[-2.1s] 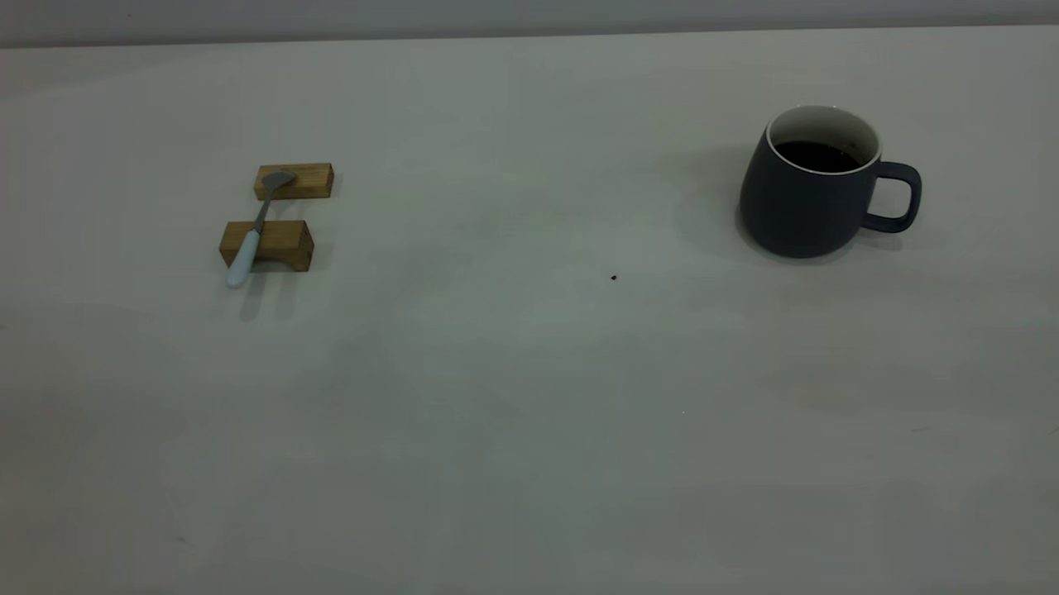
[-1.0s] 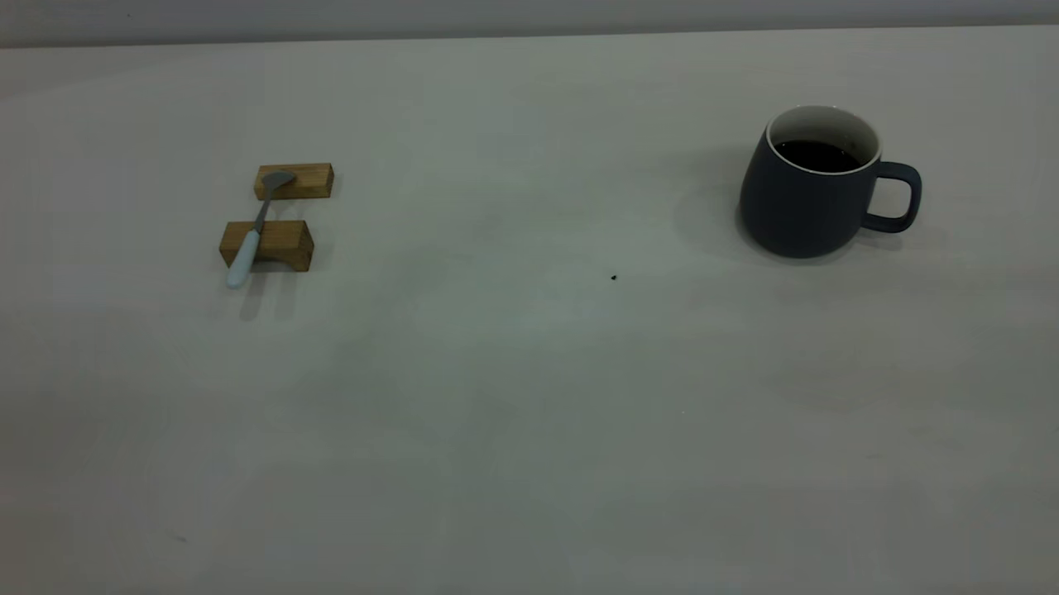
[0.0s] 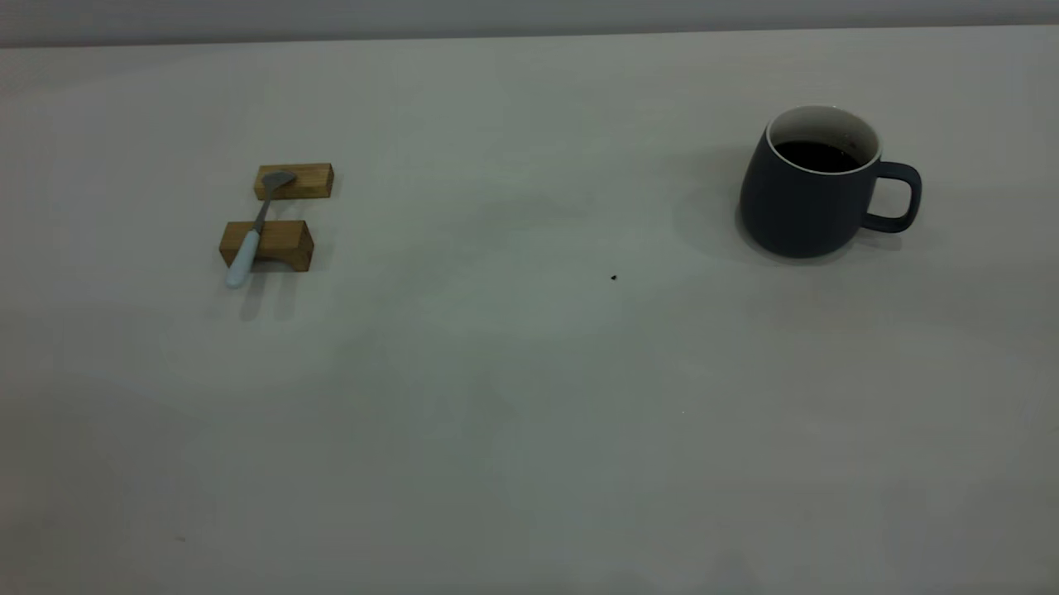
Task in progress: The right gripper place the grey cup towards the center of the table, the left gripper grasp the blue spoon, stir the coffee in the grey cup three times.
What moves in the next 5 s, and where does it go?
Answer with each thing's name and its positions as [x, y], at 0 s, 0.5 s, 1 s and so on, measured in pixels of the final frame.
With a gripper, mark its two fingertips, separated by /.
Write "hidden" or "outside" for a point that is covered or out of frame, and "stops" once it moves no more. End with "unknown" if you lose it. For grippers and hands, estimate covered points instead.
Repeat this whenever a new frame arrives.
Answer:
dark grey coffee cup: [821, 183] [821, 183] [821, 183] [821, 183] [821, 183] [821, 183] [784, 170] [699, 178] [602, 204] [549, 207] [537, 205]
robot's right gripper: outside outside [978, 139]/[1002, 78] [935, 179]/[947, 125] [907, 214]/[919, 170] [894, 213]/[901, 190] [864, 195]/[867, 182] [758, 190]/[760, 176] [670, 223]/[672, 209] [617, 221]/[619, 207] [604, 222]/[607, 207]

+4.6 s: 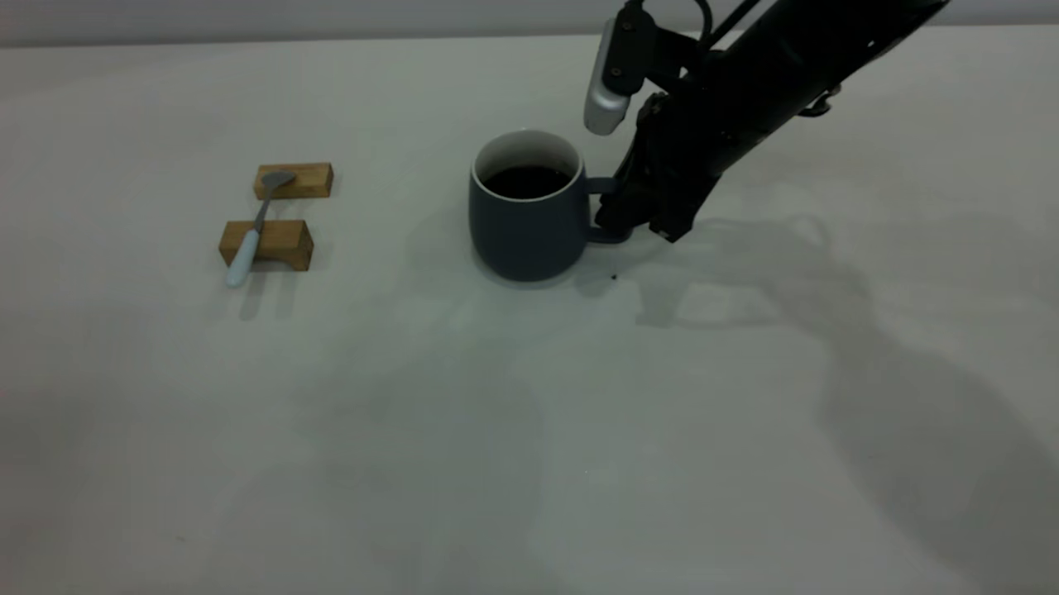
robot's right gripper: [610, 221]/[612, 207] [604, 224]/[608, 207] [608, 214]/[619, 171] [660, 161]/[688, 126] outside outside outside outside stops

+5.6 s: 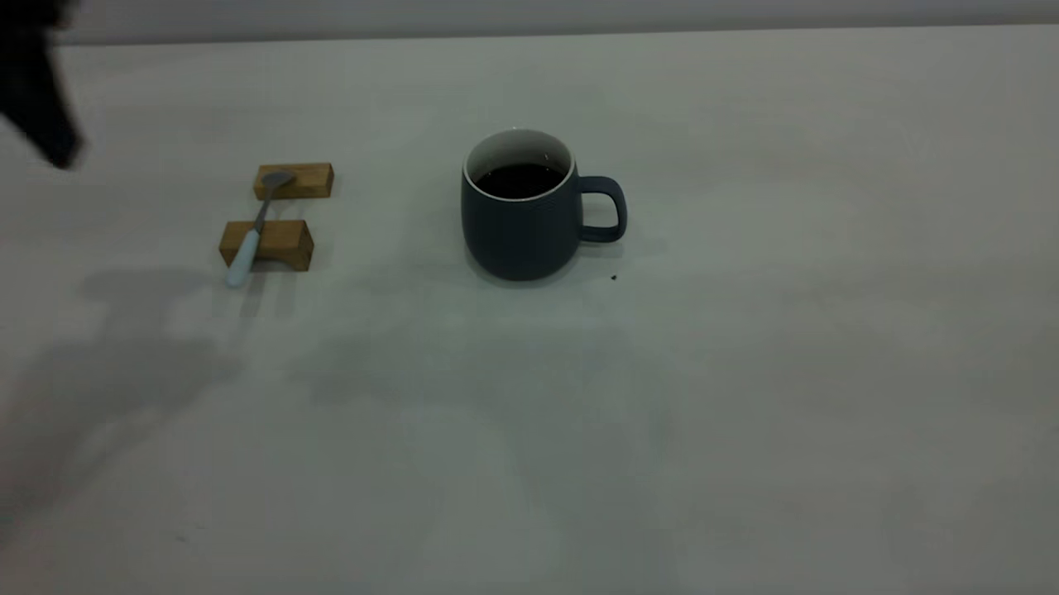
blue-handled spoon: [258, 230] [258, 230] [258, 230] [258, 230] [258, 230] [253, 219] [242, 199] [232, 179] [259, 122] [470, 71] hidden
robot's left gripper: outside/[64, 149] [135, 233]/[220, 229] [185, 236]/[261, 234] [200, 261]/[273, 261] [221, 271]/[291, 270] [222, 280]/[289, 280] [237, 285]/[276, 285] [241, 277]/[257, 277] [235, 179]/[253, 177] [568, 90]/[583, 74] outside

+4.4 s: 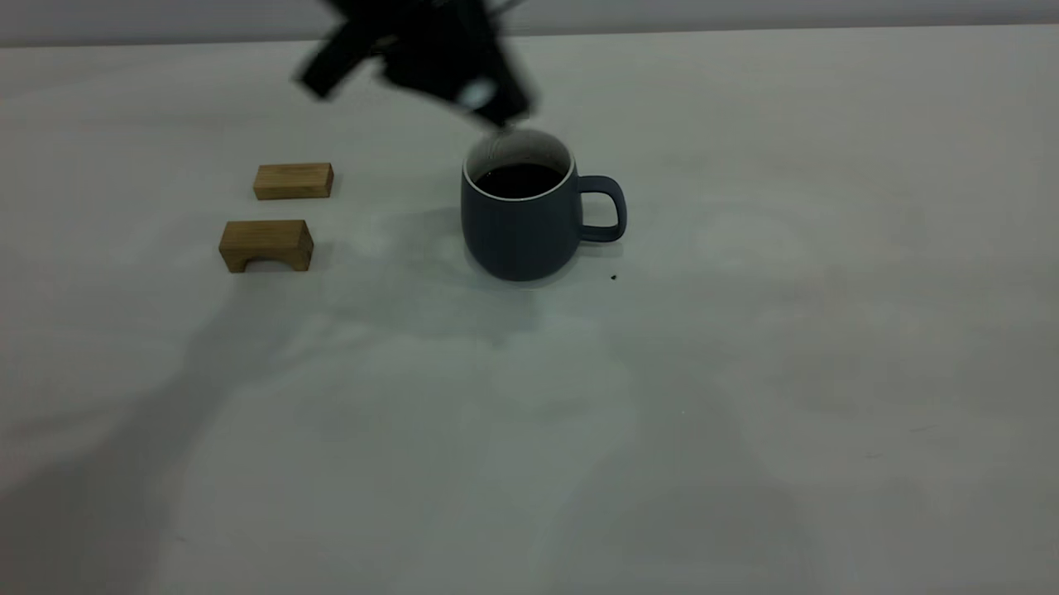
blue-handled spoon: [470, 71] hidden hidden [520, 20] [540, 86] [517, 103] [496, 112] [520, 139] [571, 147] [524, 136] [549, 144]
robot's left gripper: [506, 122]/[522, 110] outside outside outside [612, 28]/[608, 18] [567, 64]/[563, 55] [542, 77]/[538, 68] [573, 92]/[569, 83] [626, 109]/[623, 99] [573, 91]/[570, 82] [599, 103]/[598, 93]

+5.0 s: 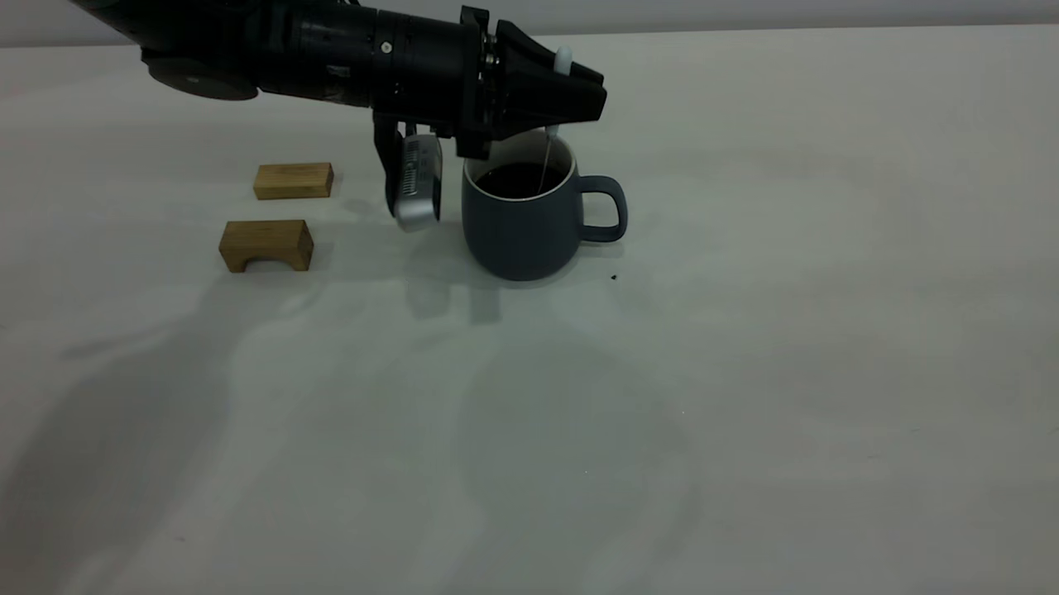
blue-handled spoon: [549, 144] [555, 143] [556, 142] [516, 141] [522, 155] [529, 162] [537, 161] stops
robot's left gripper: [599, 103]/[598, 93] [563, 87]/[560, 79] [610, 103]/[608, 93] [564, 91]/[562, 82] [567, 112]/[566, 103] [572, 115]/[570, 86] [563, 112]/[561, 71] [558, 12]/outside outside outside outside

